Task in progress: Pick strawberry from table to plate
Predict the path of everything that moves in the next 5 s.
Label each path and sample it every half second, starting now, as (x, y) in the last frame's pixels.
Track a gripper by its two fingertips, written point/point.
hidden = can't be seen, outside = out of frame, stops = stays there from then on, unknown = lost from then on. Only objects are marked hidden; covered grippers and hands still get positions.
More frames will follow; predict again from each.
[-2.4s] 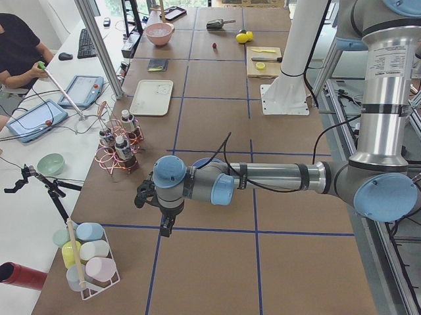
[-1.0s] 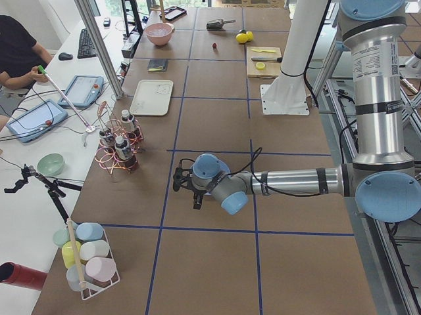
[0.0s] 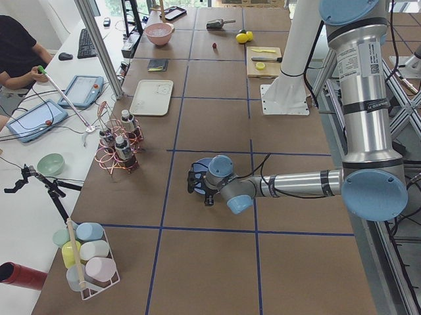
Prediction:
blue plate: (211, 176) (211, 176) (209, 167) (206, 158) (203, 147) (197, 115) (198, 93) (210, 90) (212, 95) stops
robot's left gripper: (206, 202)/(206, 189) (205, 197)/(206, 193) (206, 197)/(206, 192) (209, 189)/(209, 188) (200, 164)/(200, 163) (188, 125)/(188, 125) (207, 102)/(207, 101) (218, 101)/(218, 100) (218, 105)/(218, 104) (218, 107)/(213, 95) (215, 105)/(210, 92)
robot's right gripper: (202, 3)/outside (202, 3)/outside (202, 3)/outside (201, 2)/outside (201, 6)/(201, 2) (199, 19)/(200, 15) (207, 31)/(208, 27) (211, 37)/(211, 32) (211, 39)/(211, 34) (213, 43)/(212, 38) (214, 48)/(213, 42)

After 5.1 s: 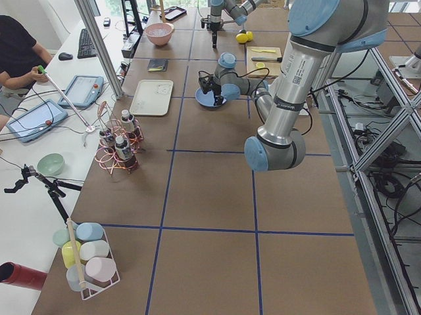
red strawberry: (214, 46) (214, 46) (212, 49) (210, 52) (209, 59) (209, 73) (209, 88) (210, 96) stops
robot's left gripper: (215, 105)/(209, 92) (214, 105)/(209, 92) (211, 104)/(205, 91) (197, 113)/(195, 100) (178, 138)/(182, 125) (158, 163)/(167, 149) (145, 180)/(157, 165) (143, 183)/(156, 168) (145, 184)/(157, 169) (147, 189)/(159, 173) (153, 200)/(165, 182)
robot's right gripper: (214, 48)/(213, 42) (214, 48)/(214, 45) (213, 46)/(213, 44) (208, 44)/(208, 43) (207, 62)/(208, 60) (208, 84)/(208, 81) (207, 97)/(208, 94) (209, 98)/(209, 95) (208, 96)/(210, 89) (203, 70)/(205, 61) (196, 37)/(196, 29)

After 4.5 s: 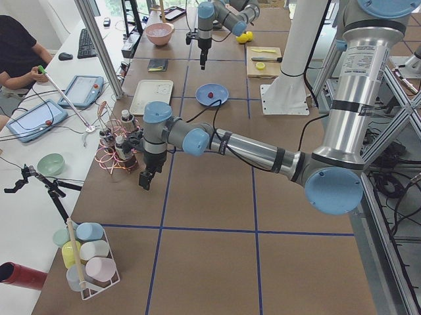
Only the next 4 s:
robot's left gripper: (147, 189)/(159, 174) (153, 200)/(165, 182) (163, 223)/(172, 201) (170, 231)/(178, 207) stops
robot's right gripper: (202, 68)/(204, 59) (196, 36)/(195, 28) (200, 11)/(198, 6) (206, 6)/(204, 2) stops

